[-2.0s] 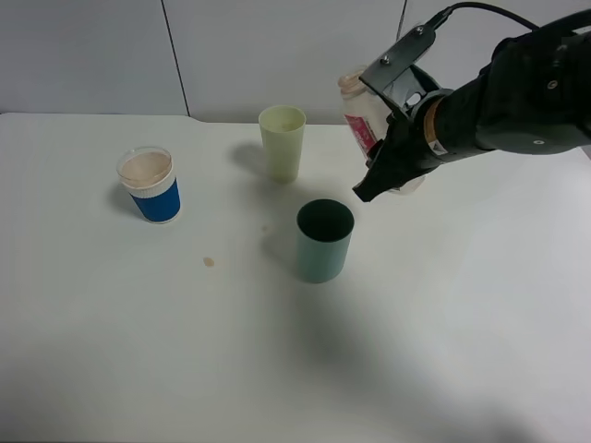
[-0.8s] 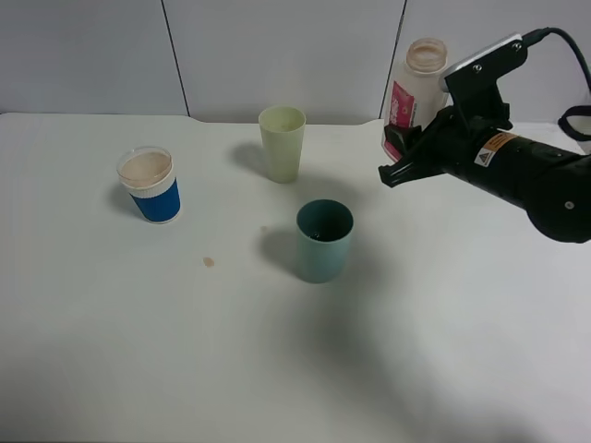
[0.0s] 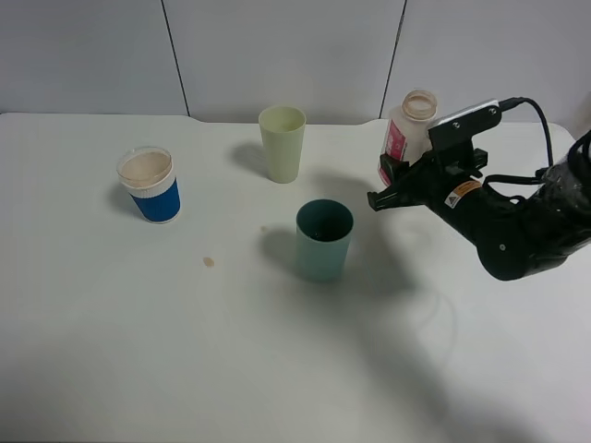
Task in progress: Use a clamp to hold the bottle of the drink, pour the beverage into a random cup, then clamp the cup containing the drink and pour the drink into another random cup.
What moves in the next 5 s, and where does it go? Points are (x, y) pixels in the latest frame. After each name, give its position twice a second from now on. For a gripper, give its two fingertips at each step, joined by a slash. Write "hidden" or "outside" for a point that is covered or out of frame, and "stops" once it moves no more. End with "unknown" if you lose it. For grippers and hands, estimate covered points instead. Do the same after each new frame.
clear bottle with pink label: (406, 147) (419, 154) (429, 160) (440, 167) (440, 168) (441, 168) (443, 168) (444, 168) (439, 165) (442, 168) (445, 166)
right gripper: (381, 158)/(416, 150) (394, 163)/(429, 156) (404, 169)/(439, 163) (414, 176)/(449, 172) (414, 177)/(449, 172) (415, 177)/(450, 173) (417, 176)/(452, 173) (417, 176)/(453, 173) (410, 176)/(458, 171) (404, 175)/(464, 169) (402, 175)/(465, 168)

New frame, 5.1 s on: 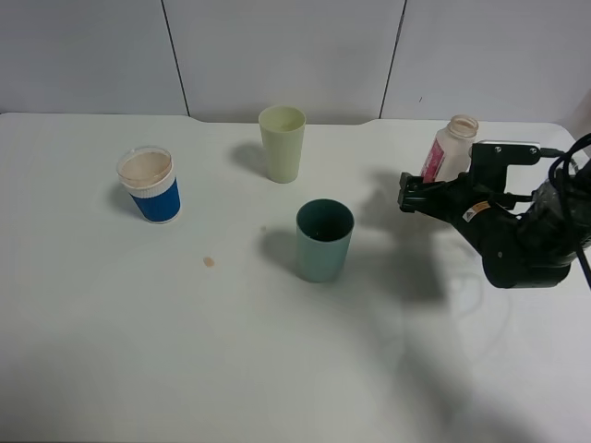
right gripper: (402, 174)/(465, 168) (406, 152)/(470, 148) (412, 128)/(479, 127) (435, 97)/(499, 92) (464, 64)/(524, 50) (494, 41)/(549, 19) (533, 87)/(571, 68) (568, 127)/(589, 111) outside outside outside

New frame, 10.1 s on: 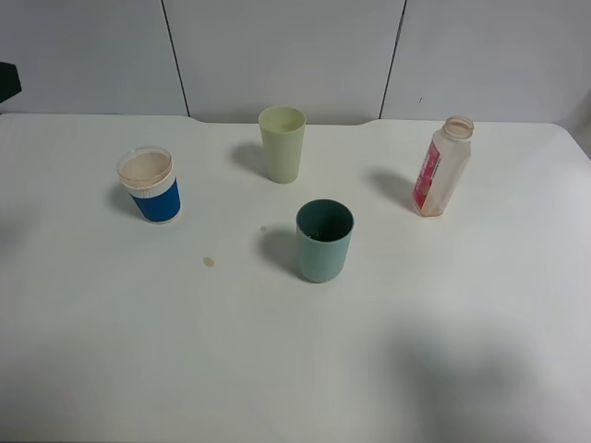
left gripper: (18, 79)/(0, 65) (121, 94)/(41, 70) (155, 115)/(74, 92) (180, 156)/(106, 125) (204, 198)/(139, 159) (224, 226)/(166, 183) (237, 240)/(186, 197) (250, 248)/(202, 204) (254, 255)/(209, 209) (261, 271)/(220, 221) (285, 275)/(245, 223)

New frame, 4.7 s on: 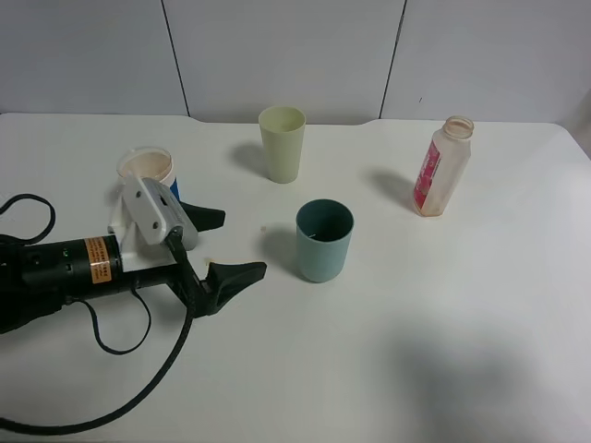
teal cup: (324, 240) (324, 240) (324, 240) (324, 240) (324, 240) (324, 240) (325, 240) (328, 241) (333, 244) (335, 226) (308, 196)
left gripper: (266, 269)/(224, 218) (295, 278)/(256, 226) (315, 278)/(277, 226) (331, 273)/(292, 221) (348, 269)/(309, 217) (362, 266)/(323, 215) (370, 267)/(331, 216) (368, 263)/(335, 220) (365, 259)/(341, 226) (368, 241)/(343, 208) (346, 207)/(319, 176)

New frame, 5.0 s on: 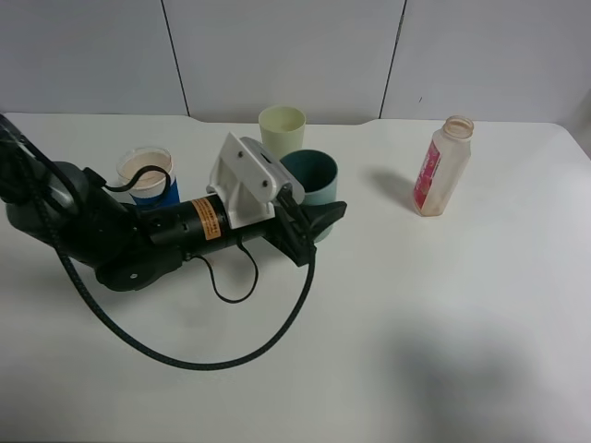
teal cup: (308, 196) (244, 153) (175, 113) (86, 85) (23, 92) (7, 109) (13, 122) (37, 127) (58, 128) (75, 129) (75, 126)
left gripper: (346, 207)/(319, 176) (284, 161)/(254, 134) (216, 116)/(183, 94) (133, 88)/(95, 69) (71, 95)/(33, 78) (53, 116)/(16, 96) (58, 134)/(24, 112) (81, 144)/(49, 120) (96, 147)/(66, 123) (109, 151)/(80, 126) (110, 149)/(81, 125)

